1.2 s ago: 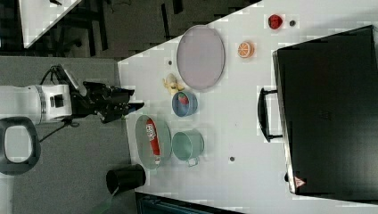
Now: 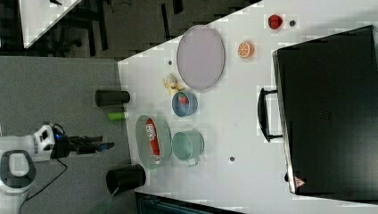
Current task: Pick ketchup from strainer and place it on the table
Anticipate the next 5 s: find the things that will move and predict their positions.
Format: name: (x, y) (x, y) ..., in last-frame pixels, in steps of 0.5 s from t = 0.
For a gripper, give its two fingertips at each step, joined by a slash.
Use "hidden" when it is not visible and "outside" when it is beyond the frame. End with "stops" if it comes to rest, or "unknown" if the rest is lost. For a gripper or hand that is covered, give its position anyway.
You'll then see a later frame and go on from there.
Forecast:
red ketchup bottle: (152, 139) (152, 139) (152, 139) (153, 139) (154, 140) (148, 138) (129, 134) (119, 124) (138, 117) (175, 122) (211, 128)
black robot gripper: (115, 145)/(103, 139) (128, 145)/(117, 141) (142, 146)/(131, 143) (155, 146)/(144, 144) (158, 144)/(150, 143) (155, 142)/(149, 141) (140, 138)/(133, 138) (133, 130)/(125, 129) (149, 125)/(141, 122) (180, 131)/(171, 126) (210, 136)/(201, 130)

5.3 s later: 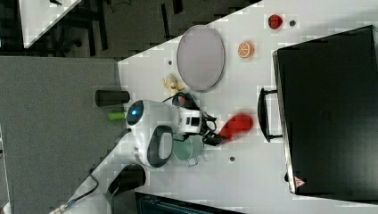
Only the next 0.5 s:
red ketchup bottle: (232, 131) (240, 152)
black robot gripper: (227, 140)/(217, 132) (173, 116)/(158, 100)

